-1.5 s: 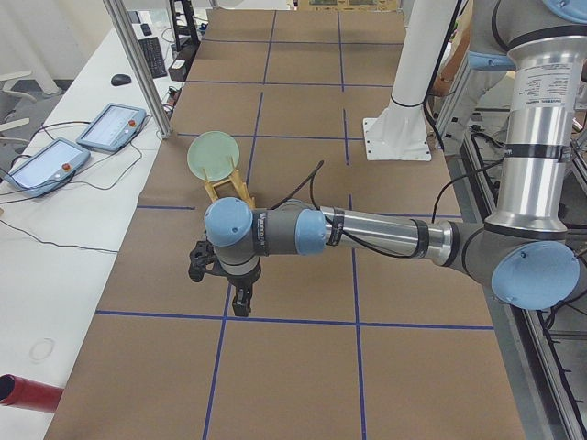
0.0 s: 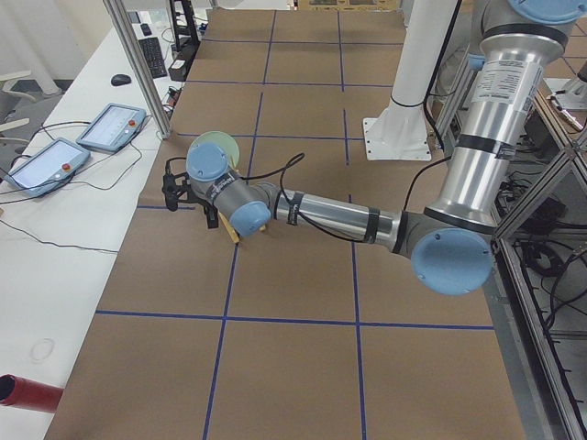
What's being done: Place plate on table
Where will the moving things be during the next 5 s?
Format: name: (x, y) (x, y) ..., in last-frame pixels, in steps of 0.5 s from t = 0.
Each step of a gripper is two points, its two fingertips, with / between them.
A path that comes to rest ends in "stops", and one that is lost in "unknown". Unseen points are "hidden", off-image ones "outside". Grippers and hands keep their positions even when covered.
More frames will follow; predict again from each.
pale green plate: (213, 156) (213, 156) (213, 156) (210, 151) (206, 144) (203, 137) (226, 131) (258, 135) (289, 156) (302, 165) (305, 166)
black robot gripper: (213, 228)/(213, 224) (209, 196)/(209, 190) (205, 163)/(205, 156) (203, 149)/(204, 142) (203, 140)/(203, 135) (202, 131)/(203, 127) (224, 118)/(225, 115) (254, 117)/(254, 114) (281, 141)/(282, 138) (295, 152)/(296, 148) (296, 149)/(297, 145)

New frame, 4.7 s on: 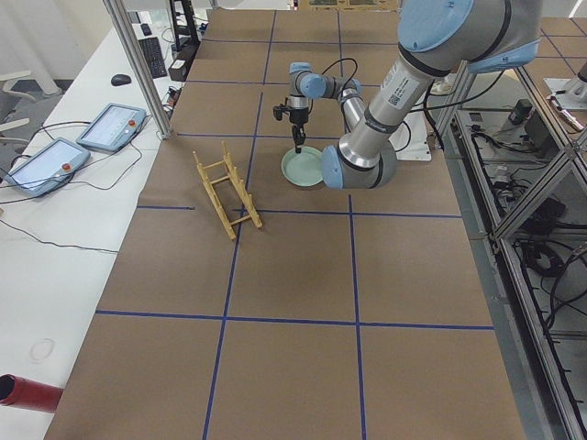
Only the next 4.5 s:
black robot gripper: (298, 153)/(299, 149) (295, 146)/(296, 141) (271, 178)/(273, 174) (233, 236)/(238, 233) (201, 290)/(209, 287) (214, 311)/(221, 307) (227, 332)/(233, 326) stops

